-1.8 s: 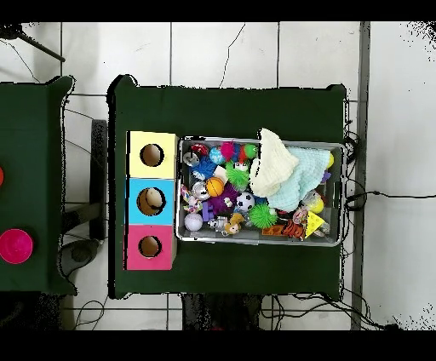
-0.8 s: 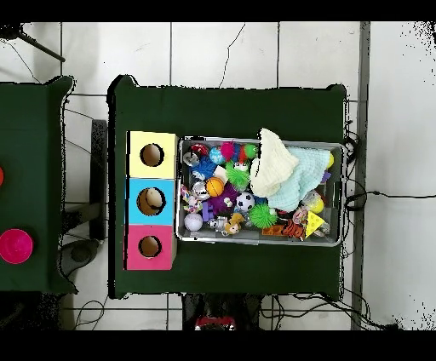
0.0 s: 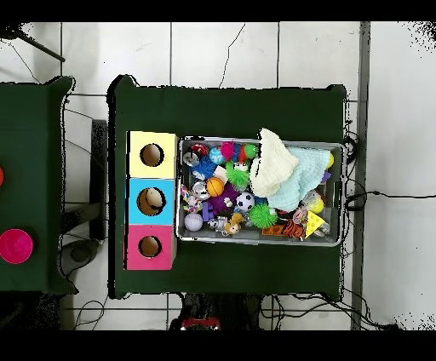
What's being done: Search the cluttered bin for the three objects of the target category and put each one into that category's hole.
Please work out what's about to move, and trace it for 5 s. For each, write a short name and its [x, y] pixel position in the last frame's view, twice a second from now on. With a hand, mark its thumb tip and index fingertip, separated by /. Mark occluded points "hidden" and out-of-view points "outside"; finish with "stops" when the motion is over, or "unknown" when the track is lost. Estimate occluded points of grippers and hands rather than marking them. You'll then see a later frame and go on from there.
red and black five-fingered robot hand: [174, 322]/[186, 307] [154, 323]/[166, 310] [143, 327]/[153, 323] outside outside outside outside outside outside outside outside

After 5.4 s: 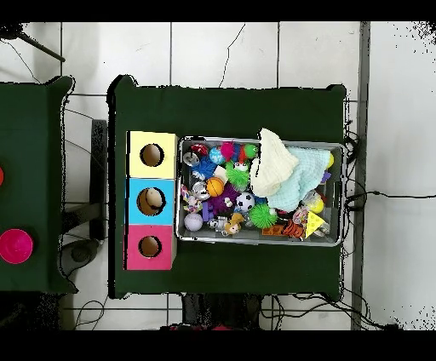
red and black five-fingered robot hand: [163, 328]/[183, 319] [171, 326]/[181, 324] [170, 319]/[175, 315] [176, 325]/[185, 314] [178, 326]/[187, 317] outside outside outside outside outside outside

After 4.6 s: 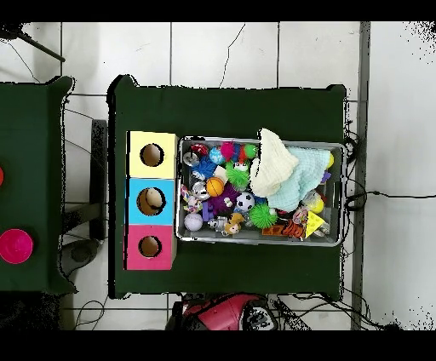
red and black five-fingered robot hand: outside outside [162, 326]/[169, 316] [154, 322]/[163, 321] outside outside outside outside outside outside outside

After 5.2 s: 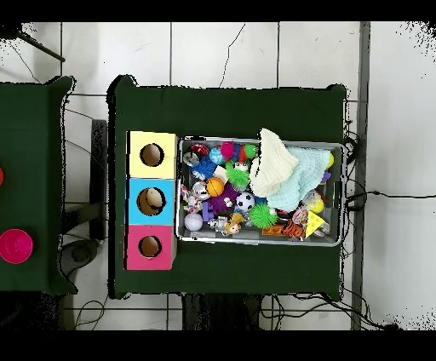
red and black five-fingered robot hand: outside outside outside outside outside outside outside [91, 324]/[99, 322] [98, 317]/[106, 315] [106, 321]/[114, 319] [105, 325]/[113, 324]

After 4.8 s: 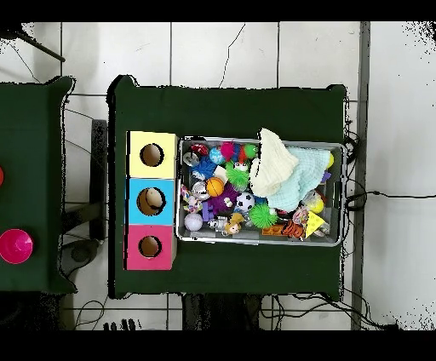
red and black five-fingered robot hand: [106, 324]/[113, 324] [104, 327]/[112, 325] [108, 327]/[116, 326] [111, 329]/[119, 327] [113, 330]/[121, 328] outside outside [118, 330]/[126, 328] [112, 319]/[121, 318] [136, 307]/[144, 307] [157, 305]/[164, 301]

